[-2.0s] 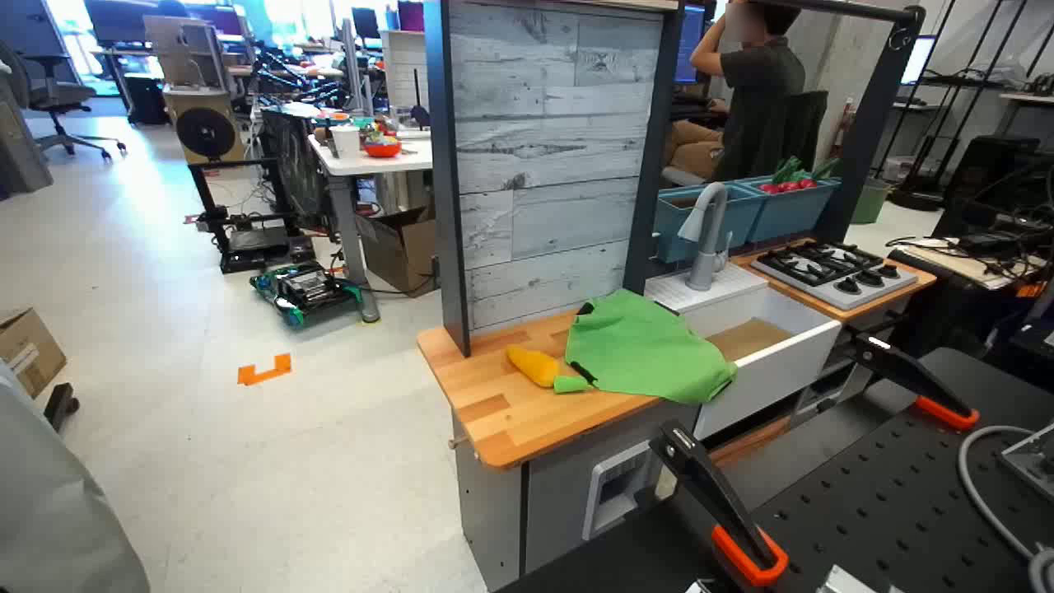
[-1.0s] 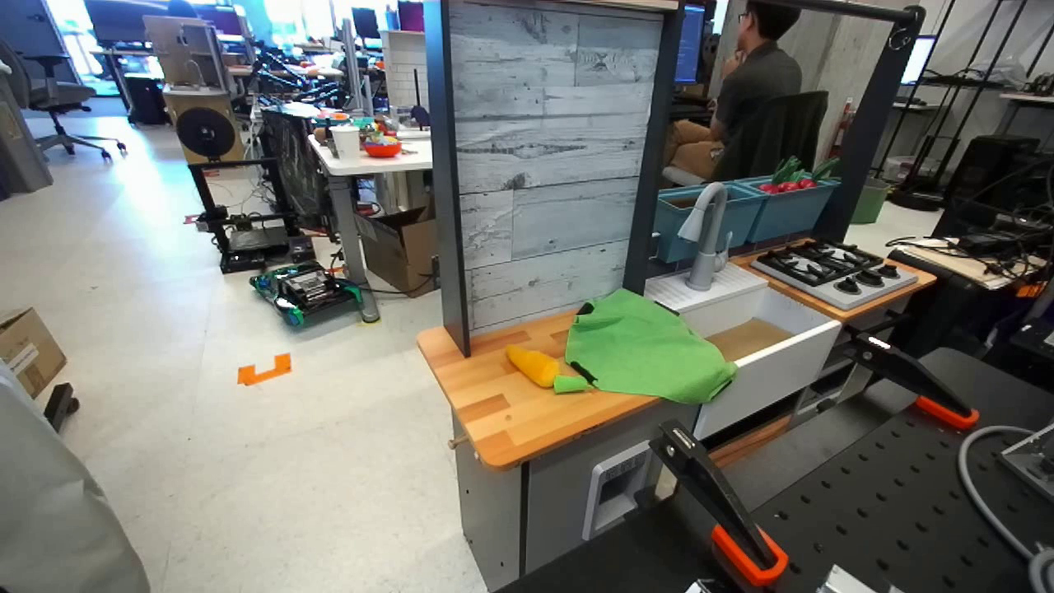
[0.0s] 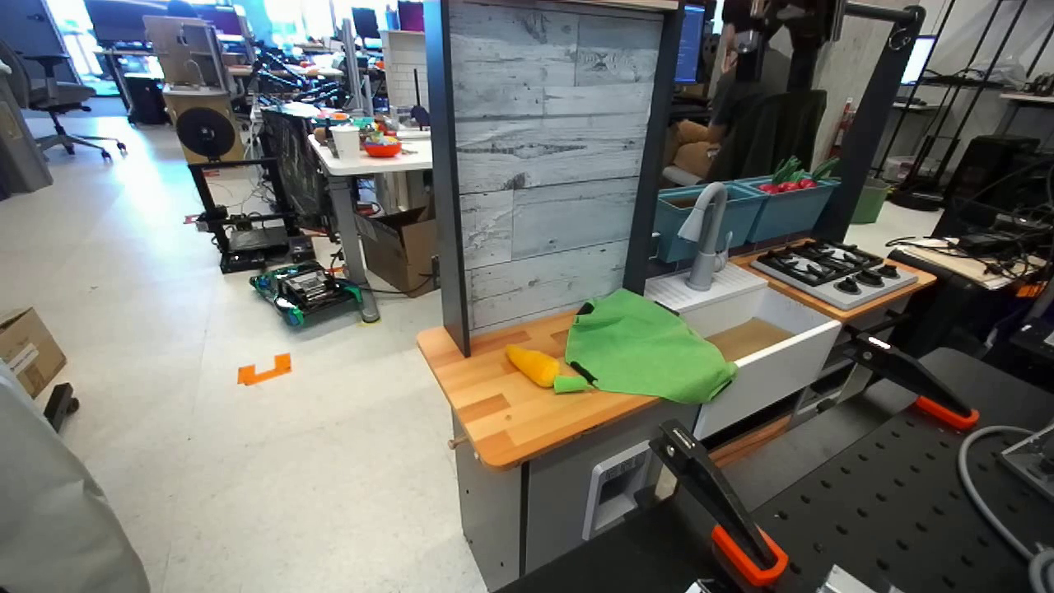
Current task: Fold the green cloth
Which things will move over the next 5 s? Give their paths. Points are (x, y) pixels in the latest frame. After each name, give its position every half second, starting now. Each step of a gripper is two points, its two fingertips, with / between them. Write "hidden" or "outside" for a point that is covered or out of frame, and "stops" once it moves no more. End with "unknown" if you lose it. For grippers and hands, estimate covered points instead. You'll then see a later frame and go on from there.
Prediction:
gripper: (799, 89)/(752, 83) (751, 181)/(706, 187) (710, 237)/(665, 245) (670, 274)/(628, 283) (643, 307)/(601, 319) (623, 328)/(581, 346) (613, 345)/(573, 369) (616, 352)/(578, 377) (605, 357)/(589, 368) (599, 359)/(597, 360) (588, 361)/(586, 362)

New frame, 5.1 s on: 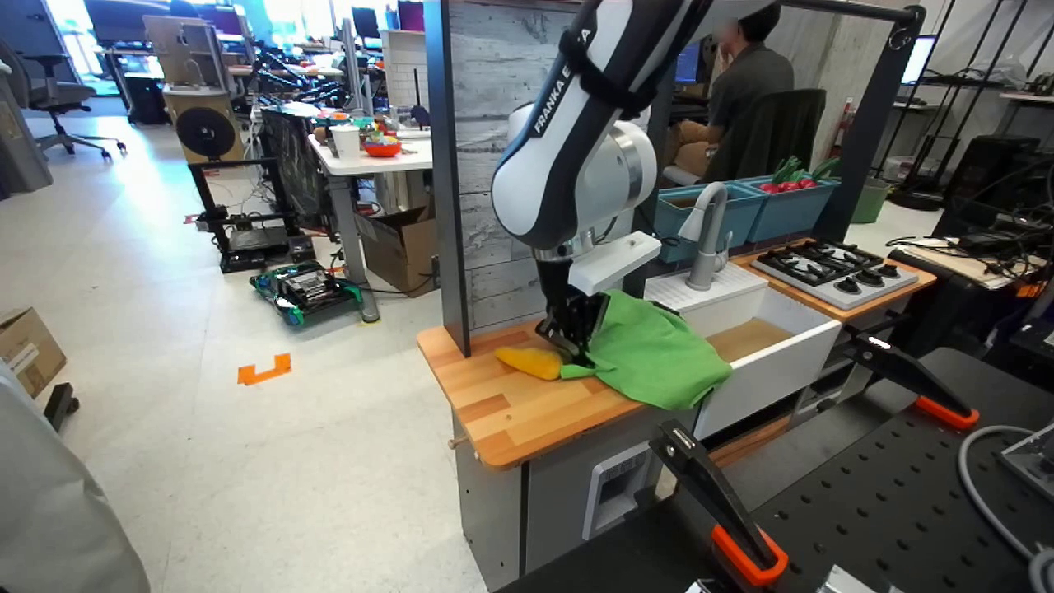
green cloth: (651, 354) (627, 358) (623, 357) (626, 345) (634, 339) (646, 339) (651, 348) (651, 355) stops
orange toy carrot: (540, 364) (524, 362) (513, 354) (542, 339) (576, 334) (598, 334) (599, 341) (598, 343) (598, 345) (593, 347) (588, 348)
gripper: (584, 361)/(582, 363) (547, 353)/(545, 354) (543, 321)/(541, 322) (578, 295)/(577, 296) (619, 290)/(618, 290) (647, 294)/(645, 294) (650, 316)/(648, 316) (651, 330)/(649, 330) (655, 343)/(653, 344) (669, 345)/(645, 349) (678, 337)/(634, 345)

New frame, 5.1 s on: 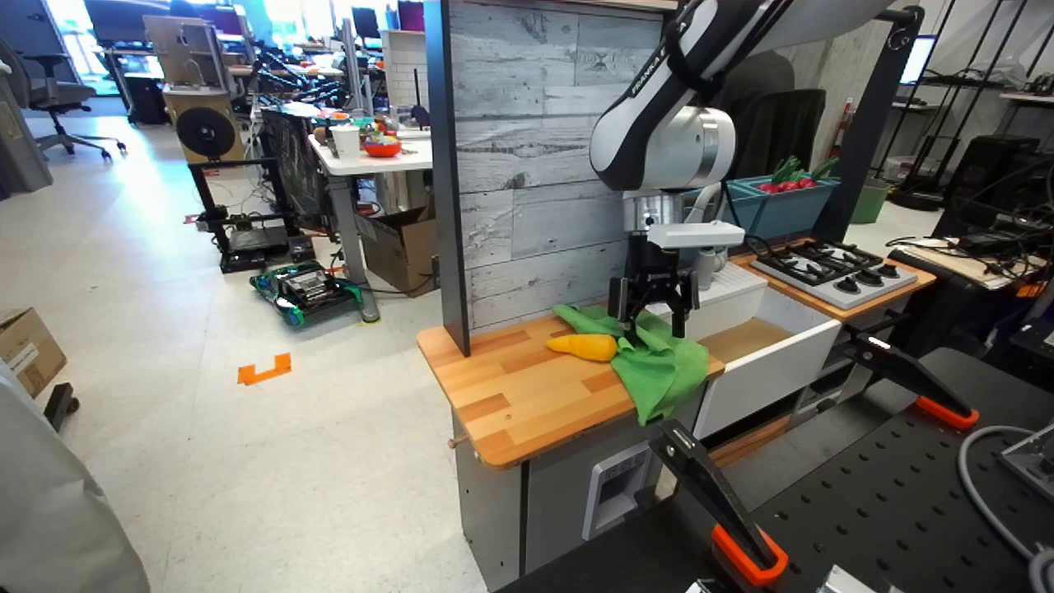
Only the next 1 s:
gripper: (679, 337)/(634, 345) (678, 336)/(634, 345) (662, 313)/(618, 321)

